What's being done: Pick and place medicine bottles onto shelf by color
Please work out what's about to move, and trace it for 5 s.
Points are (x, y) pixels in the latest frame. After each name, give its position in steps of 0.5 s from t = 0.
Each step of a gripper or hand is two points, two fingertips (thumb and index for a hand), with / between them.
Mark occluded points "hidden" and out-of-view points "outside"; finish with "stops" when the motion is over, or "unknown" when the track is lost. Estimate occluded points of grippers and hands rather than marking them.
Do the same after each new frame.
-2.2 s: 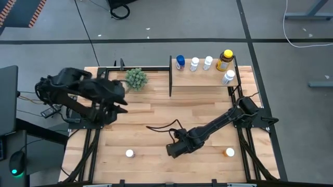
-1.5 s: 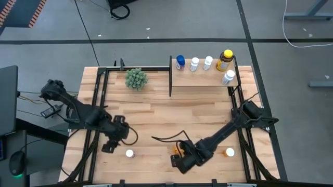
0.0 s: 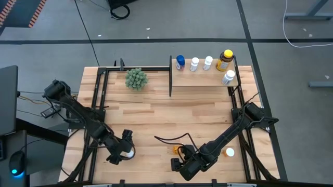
white bottle with pink and blue label: (131, 154) (131, 154) (131, 154) (132, 155) (135, 154) (137, 151) (141, 143) (144, 137) (144, 137) (145, 135) (153, 125)
robot's left gripper: (134, 146)/(129, 158) (133, 146)/(129, 158) (133, 150)/(131, 158) (133, 152)/(131, 159) (141, 150)/(139, 158) (140, 147)/(137, 154) (146, 138)/(143, 146) (149, 135)/(146, 143) (147, 135)/(144, 142) (147, 135)/(145, 142) (143, 115)/(140, 124)
robot's right gripper: (175, 168)/(186, 168) (174, 169)/(185, 169) (174, 169)/(185, 169) (173, 168)/(184, 168) (152, 170)/(158, 164) (140, 154)/(145, 142) (141, 155)/(146, 141) (138, 144)/(144, 132) (139, 146)/(143, 137) (139, 145)/(142, 138) (147, 133)/(151, 126)

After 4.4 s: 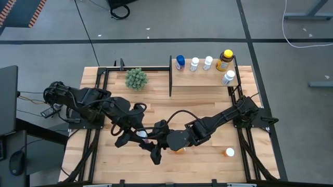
white bottle with pink and blue label: (143, 137) (151, 127) (167, 103) (178, 89) (183, 81) (183, 78) hidden hidden (185, 113) (189, 114) (190, 114)
robot's left gripper: (147, 135)/(145, 142) (146, 122)/(143, 131) (137, 93)/(137, 101) (138, 79)/(139, 86) (138, 75)/(139, 81) (138, 75)/(140, 81) (138, 76)/(140, 82) (138, 76)/(140, 82) (138, 76)/(140, 82) (138, 76)/(140, 82) (135, 80)/(136, 86)
robot's right gripper: (139, 146)/(142, 138) (144, 137)/(148, 130) (162, 101)/(169, 98) (175, 86)/(182, 86) (180, 79)/(187, 79) (178, 75)/(185, 76) (180, 77)/(187, 78) (179, 78)/(187, 79) (176, 82)/(184, 83) (173, 110)/(181, 108) (188, 120)/(194, 116)

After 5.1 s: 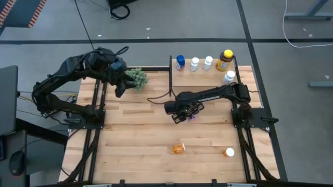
white bottle with pink and blue label: (190, 114) (190, 114) (190, 114) (191, 114) (191, 114) (191, 114) (192, 114) (191, 115) (191, 115) (183, 110) (177, 96)
robot's left gripper: (134, 81)/(136, 86) (134, 83)/(136, 89) (134, 83)/(136, 88) (134, 84)/(135, 89) (134, 84)/(135, 89) (133, 83)/(134, 89) (132, 84)/(134, 89) (131, 85)/(133, 90) stops
robot's right gripper: (186, 118)/(193, 114) (186, 111)/(193, 108) (186, 112)/(193, 109) (187, 112)/(194, 110) (186, 109)/(192, 106) (186, 110)/(193, 107) (188, 113)/(195, 111) (188, 114)/(195, 112) (188, 114)/(194, 113) (179, 114)/(185, 112) (172, 92)/(179, 90)

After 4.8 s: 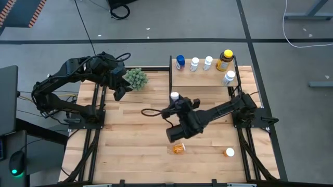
white bottle with pink and blue label: (175, 101) (179, 90) (182, 82) (183, 79) (183, 77) (183, 78) (182, 80) hidden hidden hidden (175, 82)
human hand: outside outside outside outside (285, 57)/(285, 62) (275, 24)/(276, 29) outside outside outside outside outside
robot's left gripper: (130, 85)/(132, 90) (128, 87)/(130, 92) (128, 85)/(130, 90) (131, 83)/(133, 88) (131, 83)/(133, 88) (131, 83)/(133, 88) (131, 83)/(133, 88) (130, 83)/(132, 88) (130, 83)/(132, 88) (131, 83)/(133, 88) (136, 80)/(138, 85)
robot's right gripper: (170, 95)/(177, 93) (175, 85)/(182, 83) (179, 77)/(186, 76) (180, 74)/(187, 74) (179, 72)/(186, 72) (180, 72)/(187, 73) (179, 75)/(185, 76) (179, 77)/(186, 77) (176, 77)/(186, 78) (176, 72)/(187, 71) (174, 77)/(184, 76)

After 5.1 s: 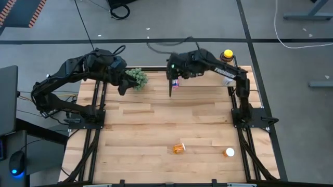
robot's right gripper: (175, 75)/(185, 74) (178, 75)/(187, 74) (174, 79)/(183, 79) (175, 76)/(184, 76) (175, 77)/(184, 77) (174, 74)/(183, 73) (175, 78)/(183, 77) (174, 78)/(183, 77) (177, 81)/(186, 81) (177, 81)/(184, 82) (177, 80)/(183, 80)

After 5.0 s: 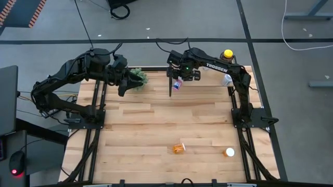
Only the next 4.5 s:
white bottle with pink and blue label: (178, 83) (178, 76) (179, 74) (180, 79) (182, 80) (183, 77) (181, 77) (180, 79) stops
robot's left gripper: (142, 80)/(143, 84) (142, 80)/(143, 84) (142, 79)/(143, 84) (139, 74)/(141, 79) (150, 79)/(152, 84) (152, 85)/(154, 90) (149, 88)/(151, 93) stops
robot's right gripper: (177, 80)/(183, 80) (177, 71)/(184, 70) (176, 66)/(184, 63) (176, 76)/(183, 74) (180, 78)/(187, 76) (181, 72)/(188, 71) (178, 72)/(185, 71) (177, 75)/(184, 74) (175, 79)/(183, 77) (175, 80)/(184, 77)

